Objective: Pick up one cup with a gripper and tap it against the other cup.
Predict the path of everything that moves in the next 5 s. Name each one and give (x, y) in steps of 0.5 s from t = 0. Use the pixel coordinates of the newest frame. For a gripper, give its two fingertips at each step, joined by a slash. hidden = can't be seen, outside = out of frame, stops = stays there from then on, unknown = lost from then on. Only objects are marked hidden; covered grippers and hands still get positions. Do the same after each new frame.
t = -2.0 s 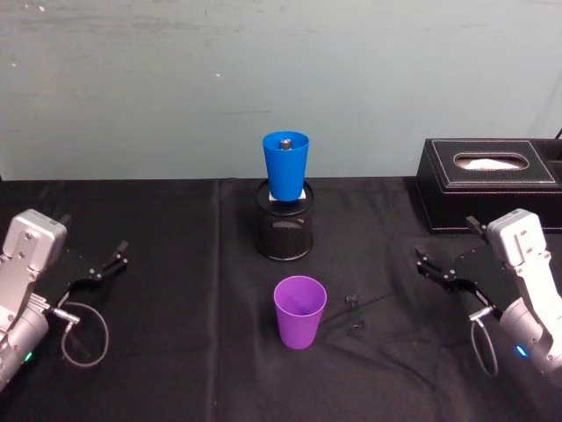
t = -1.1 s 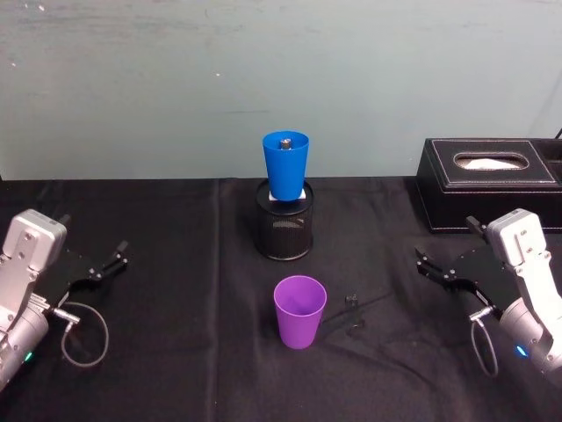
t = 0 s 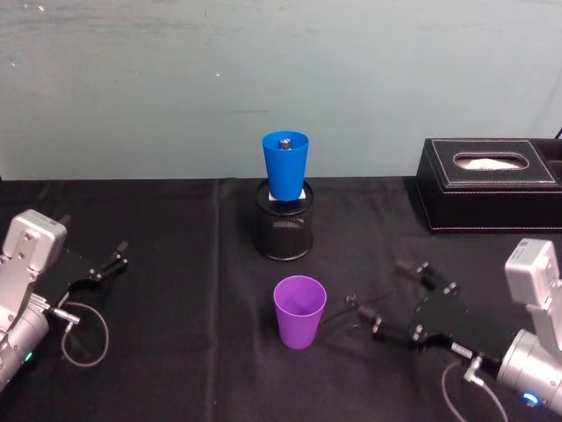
purple plastic cup: (299, 311) (299, 311) (297, 309) (298, 307) (299, 306) (299, 306) (298, 295) (295, 268) (292, 241) (289, 226) (288, 229)
robot's right gripper: (362, 312)/(397, 268) (319, 350)/(344, 299) (298, 342)/(323, 295) (290, 327)/(317, 283) (284, 316)/(311, 273) (281, 319)/(309, 278) (282, 317)/(306, 280) (282, 302)/(303, 270) (278, 246)/(300, 216) (274, 229)/(297, 200) (273, 231)/(297, 202)

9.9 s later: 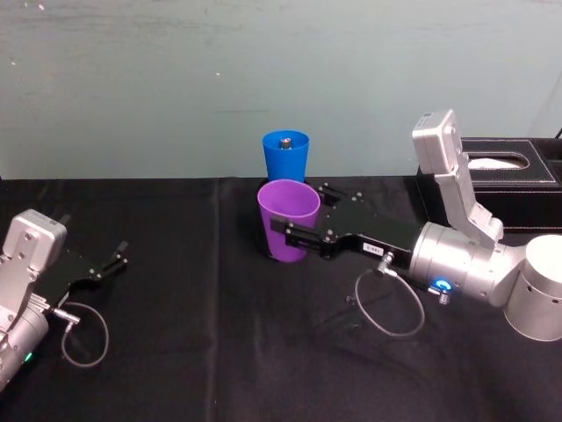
purple plastic cup: (288, 219) (284, 204) (285, 176) (289, 168) stops
robot's right gripper: (273, 221)/(297, 192) (266, 201)/(294, 178) (266, 170)/(295, 151) (272, 163)/(302, 146) stops

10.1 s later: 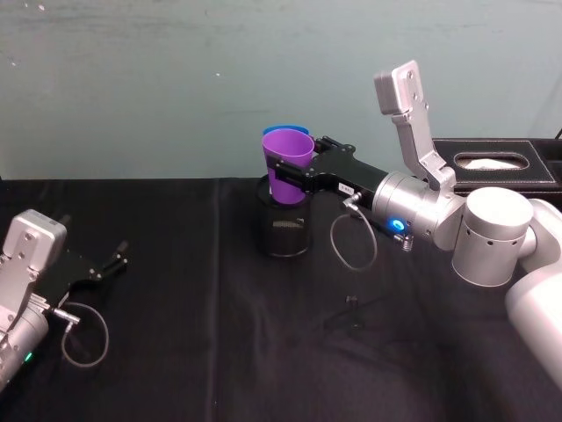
purple plastic cup: (288, 165) (288, 165) (288, 165) (288, 182) (304, 237) (311, 285) (313, 296) (309, 298) (302, 295) (297, 295) (295, 297)
robot's right gripper: (270, 160)/(300, 142) (270, 160)/(300, 142) (270, 160)/(300, 142) (270, 182)/(299, 160) (288, 231)/(315, 205) (295, 290)/(322, 261) (298, 300)/(324, 273) (295, 300)/(320, 274) (288, 296)/(314, 270) (281, 296)/(307, 271) (279, 296)/(304, 271)

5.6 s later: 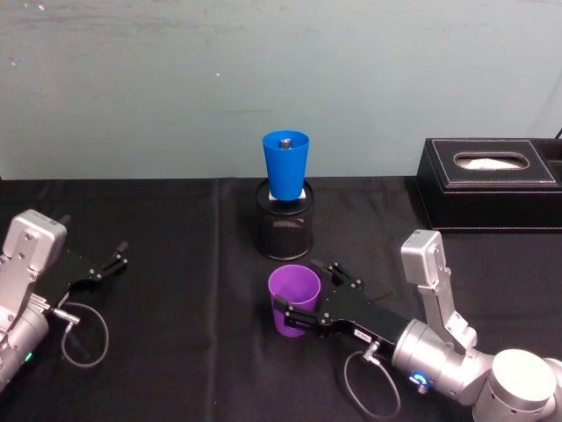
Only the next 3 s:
robot's right gripper: (275, 301)/(310, 267) (273, 282)/(310, 245) (329, 231)/(378, 207) (370, 240)/(422, 227) stops

